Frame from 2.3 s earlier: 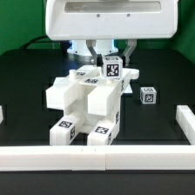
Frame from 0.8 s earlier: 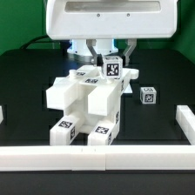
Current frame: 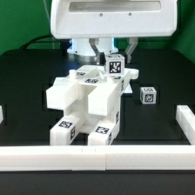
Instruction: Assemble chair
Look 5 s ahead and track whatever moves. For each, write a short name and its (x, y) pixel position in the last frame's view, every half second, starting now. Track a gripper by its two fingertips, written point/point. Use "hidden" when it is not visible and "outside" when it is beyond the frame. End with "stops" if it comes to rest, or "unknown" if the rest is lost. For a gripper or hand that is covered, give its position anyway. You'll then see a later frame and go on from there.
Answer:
white cube nut with markers: (115, 65) (112, 65) (110, 66) (113, 66) (112, 65) (111, 65) (111, 67) (108, 70) (101, 72) stops
white chair assembly: (91, 104) (91, 104) (91, 104) (91, 104) (91, 104) (91, 104) (91, 103) (87, 104) (81, 107) stops
gripper: (104, 63)/(120, 63) (101, 63)/(117, 63) (99, 65)/(116, 64) (102, 65)/(119, 64) (100, 62)/(118, 62) (100, 63)/(117, 63) (103, 66)/(119, 66) (99, 68)/(115, 68) (90, 71)/(107, 71) (90, 71)/(107, 71) (92, 71)/(109, 72)

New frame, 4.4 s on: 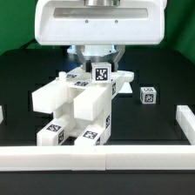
gripper: (90, 71)/(107, 71) (91, 71)/(108, 71) (94, 71)/(111, 72) (97, 71)/(111, 73) (101, 71)/(110, 74) (100, 70)/(114, 75) (93, 70)/(122, 74) (85, 70)/(123, 72) (82, 73)/(121, 72) (89, 74)/(113, 73) (93, 74)/(110, 74)

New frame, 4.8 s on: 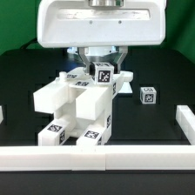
white cube nut with markers: (103, 73) (102, 74) (101, 74) (103, 74) (105, 74) (106, 74) stops
white chair assembly: (82, 107) (83, 107) (83, 107) (84, 107) (85, 107) (85, 107) (85, 107) (85, 107) (85, 107) (87, 107) (89, 107)
gripper: (93, 74)/(110, 73) (93, 74)/(111, 74) (94, 74)/(110, 75) (99, 73)/(111, 76) (98, 73)/(113, 77) (90, 73)/(123, 76) (87, 73)/(127, 75) (86, 75)/(125, 74) (97, 75)/(114, 75) (98, 75)/(115, 76) (99, 75)/(113, 76)

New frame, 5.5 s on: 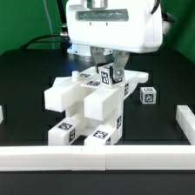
gripper: (104, 74)/(114, 77) (99, 73)/(122, 79) (96, 74)/(133, 77) (95, 75)/(135, 76) (91, 77)/(127, 76) (101, 77)/(118, 77) (101, 77)/(118, 78) (102, 77)/(116, 79) (107, 77)/(117, 79) (104, 75)/(125, 80) (99, 76)/(133, 79)

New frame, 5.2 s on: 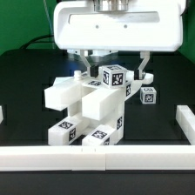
white cube nut with markers: (114, 76) (114, 76) (114, 77) (115, 77) (114, 77) (116, 76) (119, 76) (122, 77) (124, 77) stops
white chair assembly: (94, 106) (94, 106) (94, 106) (95, 106) (96, 106) (98, 106) (101, 105) (104, 105) stops
gripper: (97, 76)/(134, 79) (95, 77)/(134, 76) (98, 77)/(129, 76) (105, 77)/(122, 77) (106, 76)/(123, 77) (109, 76)/(124, 78) (113, 75)/(124, 78) (119, 75)/(125, 78) (120, 75)/(126, 78) (114, 74)/(137, 80) (108, 75)/(142, 78)

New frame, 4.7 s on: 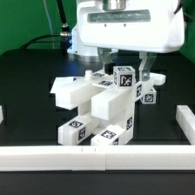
white cube nut with markers: (124, 77) (124, 77) (124, 77) (124, 77) (124, 77) (124, 77) (126, 77) (129, 77) (132, 77) (134, 77) (135, 77)
white chair assembly: (105, 105) (105, 105) (105, 105) (105, 105) (105, 105) (106, 105) (107, 105) (109, 105) (113, 105) (115, 105) (115, 105)
gripper: (111, 74)/(139, 79) (106, 75)/(143, 78) (104, 76)/(144, 77) (115, 77)/(133, 77) (116, 76)/(133, 77) (117, 76)/(132, 78) (120, 75)/(132, 78) (124, 75)/(132, 78) (131, 75)/(134, 79) (136, 75)/(136, 79) (134, 73)/(142, 81)

